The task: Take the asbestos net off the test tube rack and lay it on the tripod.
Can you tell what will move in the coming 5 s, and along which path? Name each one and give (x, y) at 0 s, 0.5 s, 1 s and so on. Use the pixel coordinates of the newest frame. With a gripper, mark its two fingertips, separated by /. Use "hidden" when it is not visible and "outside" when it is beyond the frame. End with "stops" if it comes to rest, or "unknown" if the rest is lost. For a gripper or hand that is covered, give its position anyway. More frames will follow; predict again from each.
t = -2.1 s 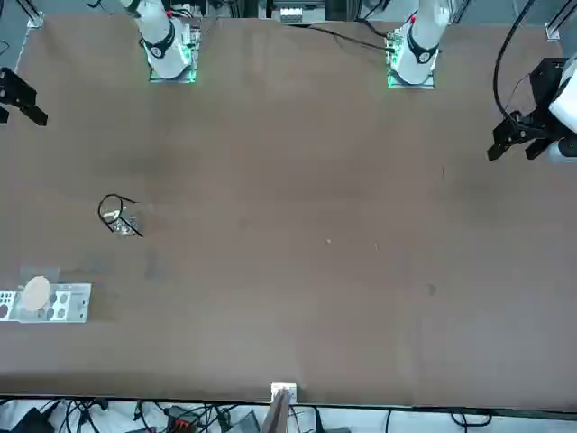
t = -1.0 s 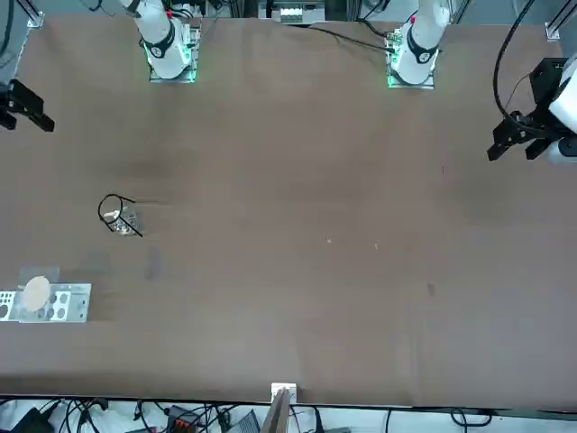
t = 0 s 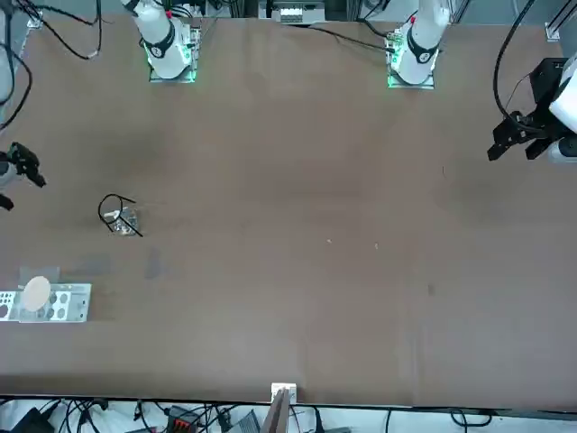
asbestos net with white center: (37, 293) (37, 293) (37, 293) (37, 293) (37, 293) (37, 293) (36, 294) (34, 297) (23, 300) (42, 277) (60, 255)
left gripper: (43, 186)/(11, 208) (35, 221)/(12, 235) (28, 255)/(13, 261) (24, 281)/(16, 280) (33, 280)/(26, 278) (39, 283)/(31, 280) (41, 284)/(35, 282) (41, 282)/(37, 282) (23, 284)/(19, 283) (38, 263)/(34, 263) (54, 242)/(50, 242)

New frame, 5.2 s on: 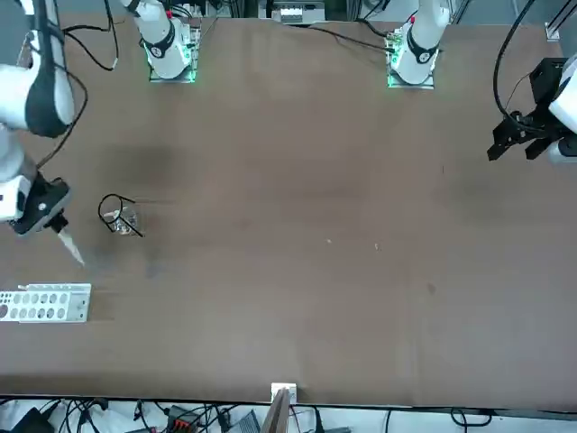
asbestos net with white center: (69, 244) (81, 236) (84, 233) (77, 231) (69, 229) (63, 227) (69, 219) (87, 210) (98, 205) (101, 202) (104, 203)
left gripper: (61, 231)/(58, 232) (76, 224)/(73, 225) (82, 221)/(79, 222) (78, 219)/(74, 220) (72, 217)/(68, 218) (67, 215)/(64, 216) (71, 207)/(69, 209) (89, 198)/(89, 201) (105, 196)/(105, 198) (110, 196)/(110, 198) (114, 198)/(114, 200)

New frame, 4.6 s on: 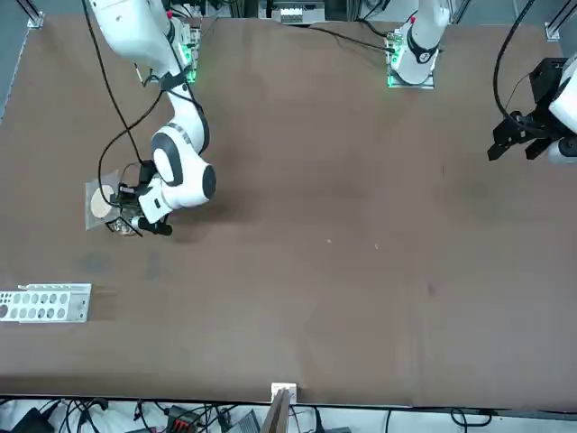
left gripper: (111, 196)/(111, 198) (114, 198)/(114, 201) (115, 198)/(115, 201) (116, 198)/(116, 201) (118, 198)/(118, 201) (119, 198)/(120, 201) (118, 197)/(121, 201) (116, 195)/(123, 203) (115, 191)/(125, 199) (116, 181)/(124, 189) (112, 181)/(108, 188)

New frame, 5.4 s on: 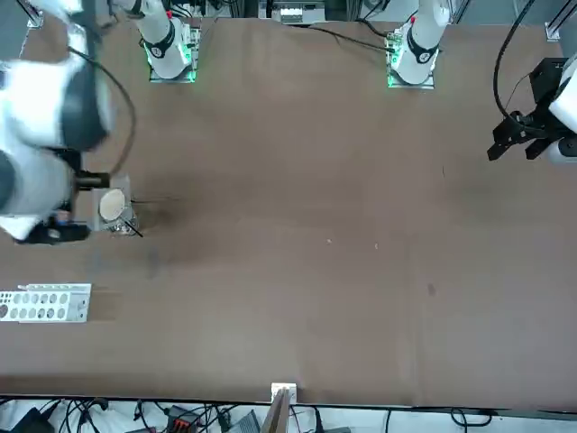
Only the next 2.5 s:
left gripper: (109, 180)/(96, 188) (62, 168)/(22, 170) (41, 162)/(1, 164) (61, 124)/(22, 125) (67, 111)/(28, 110) (68, 110)/(30, 110)

